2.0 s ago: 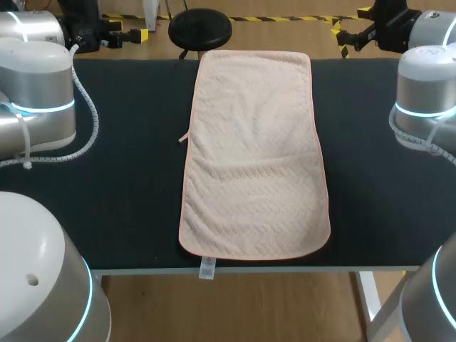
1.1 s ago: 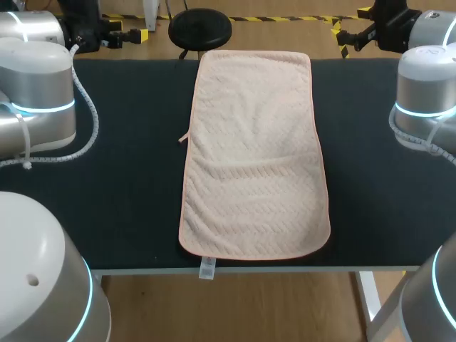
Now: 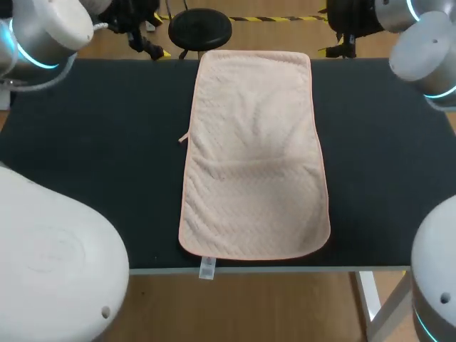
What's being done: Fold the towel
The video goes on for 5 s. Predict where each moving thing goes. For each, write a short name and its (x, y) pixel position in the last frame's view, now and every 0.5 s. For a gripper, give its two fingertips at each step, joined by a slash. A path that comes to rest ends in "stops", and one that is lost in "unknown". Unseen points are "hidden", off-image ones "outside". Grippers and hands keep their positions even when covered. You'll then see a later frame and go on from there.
pink towel: (254, 157) (254, 157) (254, 157) (254, 157) (254, 157) (254, 157) (254, 157) (254, 156) (252, 154) (251, 142) (253, 101)
robot's left gripper: (163, 26)/(169, 55) (182, 48)/(178, 76) (199, 71)/(196, 97) (211, 90)/(208, 114) (208, 101)/(206, 124) (209, 109)/(208, 131) (209, 113)/(207, 134) (211, 118)/(210, 133) (213, 123)/(213, 124) (212, 102)/(212, 102) (204, 32)/(204, 33)
robot's right gripper: (317, 52)/(317, 17) (307, 74)/(301, 42) (309, 103)/(304, 75) (307, 119)/(305, 92) (309, 131)/(307, 106) (308, 133)/(306, 109) (307, 138)/(306, 114) (308, 137)/(306, 119) (311, 128)/(311, 127) (308, 107)/(308, 107) (315, 38)/(314, 37)

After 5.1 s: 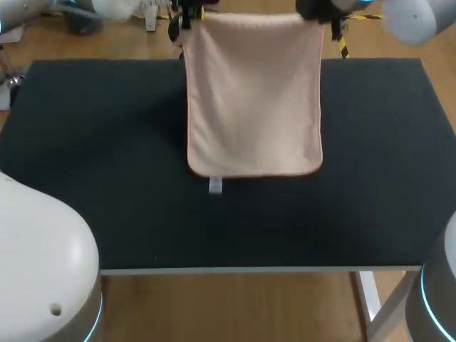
pink towel: (254, 93) (253, 88) (252, 83) (252, 96) (252, 138) (250, 145) (249, 148) (249, 150) stops
robot's left gripper: (202, 12)/(202, 12) outside outside (190, 60)/(190, 61) (194, 103)/(194, 103) (200, 108)/(200, 108) (200, 98)/(199, 105) (190, 64)/(185, 86) (171, 74)/(169, 98) (170, 80)/(166, 106) (170, 79)/(166, 105)
robot's right gripper: (317, 17)/(317, 16) outside (332, 3)/(332, 3) (330, 64)/(330, 63) (326, 109)/(326, 108) (315, 115)/(315, 114) (312, 109)/(306, 96) (318, 94)/(305, 64) (316, 93)/(303, 63) (320, 93)/(301, 64) (320, 84)/(314, 51)

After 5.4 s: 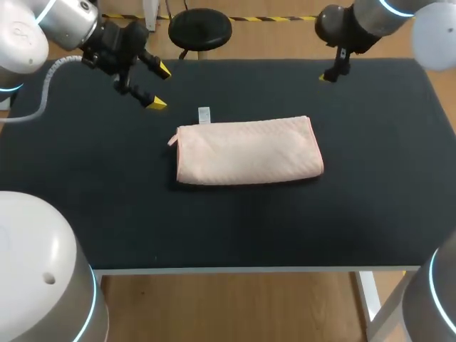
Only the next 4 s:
robot's right gripper: (321, 81)/(327, 50) (314, 77)/(332, 56) (305, 101)/(329, 94) (310, 124)/(335, 133) (302, 140)/(326, 152) (297, 140)/(318, 151) (292, 142)/(313, 153) (286, 140)/(305, 152) (286, 143)/(301, 151)

